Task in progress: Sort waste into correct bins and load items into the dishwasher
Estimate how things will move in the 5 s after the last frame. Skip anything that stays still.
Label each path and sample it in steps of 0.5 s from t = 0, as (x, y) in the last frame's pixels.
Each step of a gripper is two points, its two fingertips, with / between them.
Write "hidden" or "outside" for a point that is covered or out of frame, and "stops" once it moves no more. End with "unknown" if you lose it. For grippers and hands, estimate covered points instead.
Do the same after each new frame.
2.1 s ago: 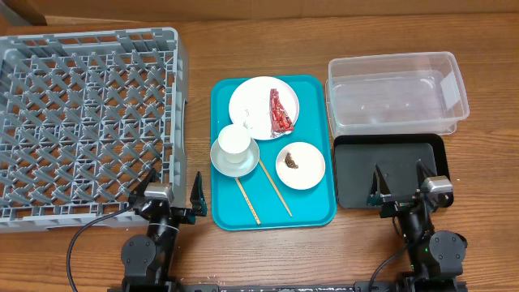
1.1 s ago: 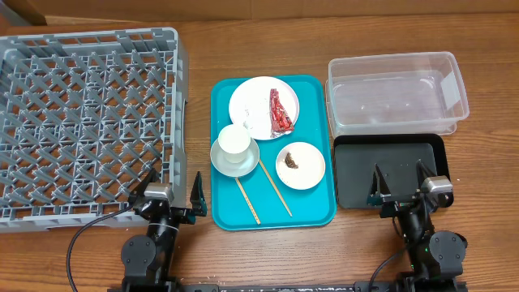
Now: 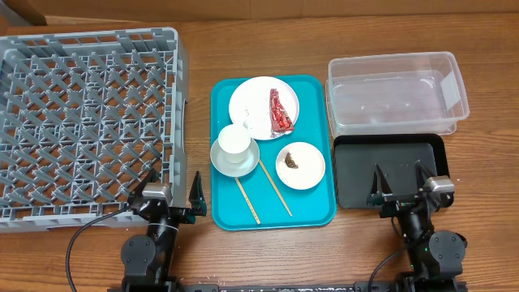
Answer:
red wrapper: (280, 114) (280, 114) (280, 114) (280, 114) (280, 114) (276, 109) (280, 94) (323, 59) (363, 104) (366, 109) (370, 105)
robot's left gripper: (156, 171)/(197, 173) (153, 175)/(194, 171) (153, 180)/(196, 172) (154, 181)/(196, 173) (131, 186)/(174, 172) stops
robot's right gripper: (375, 166)/(415, 163) (381, 154)/(421, 156) (367, 120)/(408, 126) (313, 88)/(352, 80) (269, 99)/(304, 88) (265, 122)/(293, 113) (276, 121)/(277, 121) (342, 79)/(342, 79) (342, 73)/(372, 84) (256, 81)/(287, 81) (246, 114)/(268, 111)

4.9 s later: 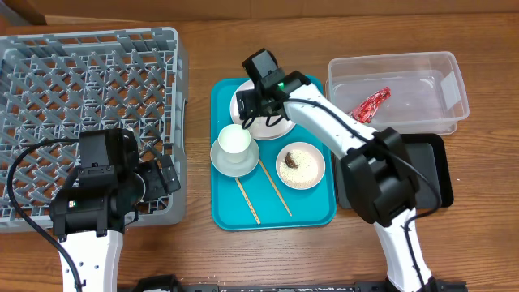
crumpled white napkin: (255, 114) hidden (355, 79) (366, 100) hidden (368, 105) (368, 105) (368, 105) (368, 105) (368, 105) hidden
pale pink bowl: (300, 165) (300, 165) (300, 165) (300, 165) (300, 165) (300, 165) (300, 165) (300, 165) (304, 172) (308, 160) (351, 155)
white rice: (299, 168) (299, 168) (299, 168) (299, 168) (299, 168) (299, 168) (299, 168) (299, 168) (303, 174) (307, 161) (355, 160)
robot's right gripper: (243, 109)/(270, 105) (271, 114)/(271, 114) (358, 68)/(358, 68) (366, 83)/(395, 94) (331, 106)/(360, 105) (274, 172)/(295, 163) (273, 178)/(281, 175) (274, 179)/(282, 177) (283, 180)/(284, 180) (286, 160)/(286, 160) (343, 141)/(343, 142)

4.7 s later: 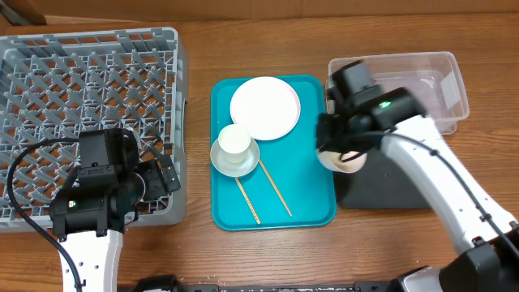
pale pink bowl: (341, 150) (359, 159) (372, 157) (381, 150) (385, 147) (367, 151) (367, 151) (334, 150) (293, 155) stops
white rice: (343, 152) (366, 166) (385, 180) (387, 182) (384, 180) stops
brown food scrap: hidden (371, 162) (385, 167) (395, 172) (397, 174) (397, 174) (397, 174) hidden hidden hidden hidden
white cup: (234, 143) (234, 143) (234, 143) (234, 143) (234, 143) (234, 143) (234, 143) (234, 143) (234, 143) (234, 143) (247, 132)
robot's right gripper: (319, 143)/(320, 143) (353, 148)/(353, 149) (378, 147)/(378, 147) (392, 135)/(392, 135) (400, 134)/(400, 134) (368, 146)/(368, 146) (374, 147)/(374, 147) (316, 145)/(317, 144) (278, 165)/(280, 163) (250, 130)/(268, 120) (253, 143)/(255, 143)

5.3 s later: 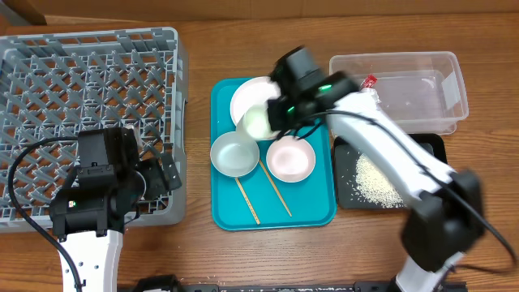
white cup: (256, 123) (257, 106) (249, 108) (250, 107) (251, 104) (250, 98) (242, 99) (199, 118) (110, 145) hidden (112, 171)
robot's left gripper: (131, 182)/(174, 168) (220, 119)/(246, 128) (254, 107)/(266, 127) (256, 106)/(266, 124) (257, 104)/(266, 122) (248, 98)/(259, 114) (243, 102)/(256, 114) (198, 121)/(218, 124) (97, 171)/(122, 158) (99, 185)/(123, 171) (98, 185)/(126, 168)
robot's right gripper: (273, 119)/(273, 119) (270, 110)/(270, 110) (266, 114)/(266, 114) (267, 116)/(267, 116) (268, 116)/(268, 116) (269, 118)/(273, 121) (295, 112)/(302, 115) (335, 110)/(344, 114) (375, 125)/(385, 129) stops

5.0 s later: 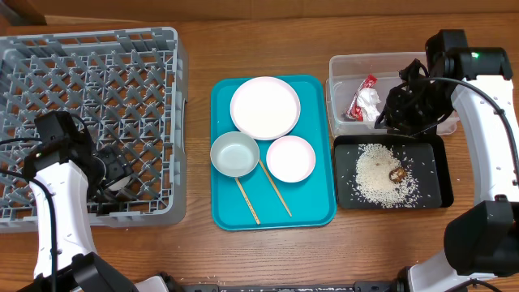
light grey bowl: (234, 154) (234, 154) (234, 154) (225, 138) (182, 99) (117, 81) (104, 97) (98, 118) stops
robot's left gripper: (98, 185)/(126, 168) (184, 139)/(214, 138) (241, 162)/(263, 172) (253, 157)/(253, 157) (194, 92)/(194, 92) (123, 77)/(123, 77) (100, 105)/(100, 98) (89, 107)/(102, 94) (249, 111)/(281, 130) (300, 171)/(312, 182) (302, 176)/(304, 178)
robot's right gripper: (376, 127)/(386, 131) (396, 130)/(420, 140) (407, 128)/(432, 144) (407, 130)/(431, 144) (407, 130)/(431, 144) (407, 130)/(431, 145) (407, 130)/(431, 145) (406, 131)/(431, 146) (417, 134)/(457, 159) stops

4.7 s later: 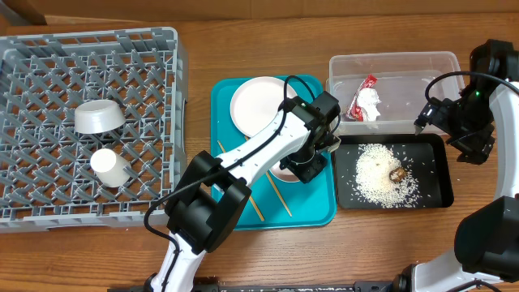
pale pink bowl: (291, 159) (287, 157) (189, 71) (144, 75) (122, 92) hidden hidden (127, 92) stops
wooden chopstick: (241, 180) (241, 180) (241, 180) (241, 180) (241, 180) (241, 180) (241, 180) (241, 180) (241, 181) (212, 152) hidden
robot's left gripper: (300, 172)/(310, 181) (304, 170)/(304, 170) (199, 73)/(199, 73) (143, 68)/(143, 68) (98, 101)/(98, 86) (123, 109)/(156, 91) (184, 155)/(230, 141) (221, 183)/(254, 169) (244, 190)/(247, 189) (213, 156)/(213, 156) (147, 138)/(170, 134)

